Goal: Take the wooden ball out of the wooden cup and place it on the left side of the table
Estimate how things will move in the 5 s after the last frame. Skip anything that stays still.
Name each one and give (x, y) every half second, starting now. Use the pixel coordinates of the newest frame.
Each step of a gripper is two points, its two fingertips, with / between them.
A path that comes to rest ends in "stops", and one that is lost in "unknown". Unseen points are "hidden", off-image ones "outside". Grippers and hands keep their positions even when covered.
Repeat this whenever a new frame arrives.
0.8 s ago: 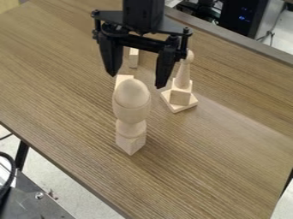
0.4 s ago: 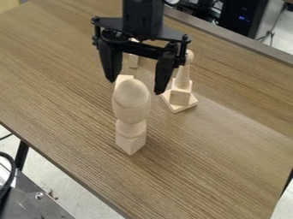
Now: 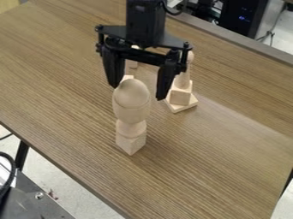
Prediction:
wooden ball: (131, 96) (134, 95) (133, 89) (132, 83) (130, 77) (118, 70) (98, 53) (76, 60) (61, 73) stops
wooden cup: (131, 110) (134, 110) (135, 110) (137, 109) stops
wooden cube: (131, 138) (133, 139) (135, 139) (136, 140) stops
black robot gripper: (114, 88)/(160, 100) (112, 96)/(156, 108) (110, 92)/(153, 101) (108, 88)/(150, 95) (106, 84)/(147, 89) (94, 78)/(134, 82) (76, 60)/(114, 64) (57, 68)/(90, 68) (44, 79)/(74, 77) (41, 81)/(76, 79) (38, 80)/(75, 78)

